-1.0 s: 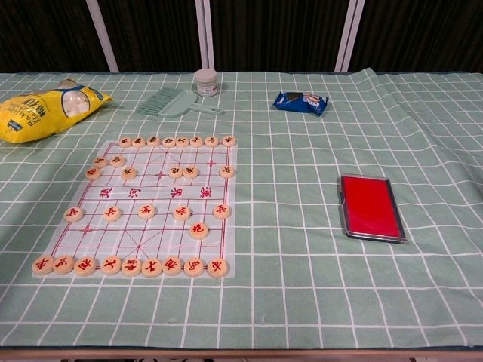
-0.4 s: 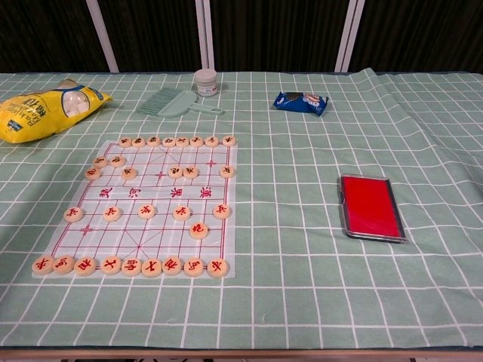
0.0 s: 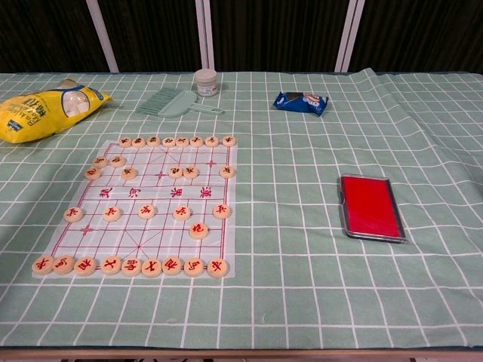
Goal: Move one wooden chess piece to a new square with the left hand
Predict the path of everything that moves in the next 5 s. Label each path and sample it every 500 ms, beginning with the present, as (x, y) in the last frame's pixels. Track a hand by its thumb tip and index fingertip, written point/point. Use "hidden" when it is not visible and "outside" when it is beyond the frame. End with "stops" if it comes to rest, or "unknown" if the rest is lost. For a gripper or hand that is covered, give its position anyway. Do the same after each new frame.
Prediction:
wooden chess piece with red character: (198, 231) (198, 231) (198, 231) (198, 231) (198, 231) (198, 231) (198, 231) (198, 231) (199, 228) (190, 219) (164, 217)
robot hand with orange fingertips: outside (0, 113)/(29, 57) (100, 183)/(149, 124) (143, 208)/(176, 177) (167, 227)/(194, 202) (176, 237)/(201, 214) (182, 241)/(204, 222) (186, 241)/(205, 223) (191, 233)/(205, 220) (181, 224)/(194, 211) (156, 221)/(169, 209)

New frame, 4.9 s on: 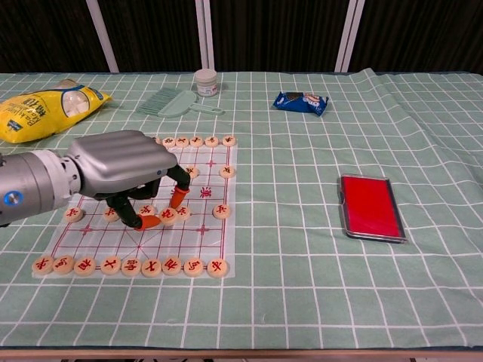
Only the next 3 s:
wooden chess piece with red character: (168, 216) (149, 219) (147, 225) (144, 227) (142, 228) stops
robot hand with orange fingertips: (160, 220)/(173, 208) (141, 224)/(154, 211) (140, 230)/(152, 217) (137, 232)/(149, 219) (135, 233)/(147, 219) (136, 232)/(155, 211) (121, 178)/(157, 126)

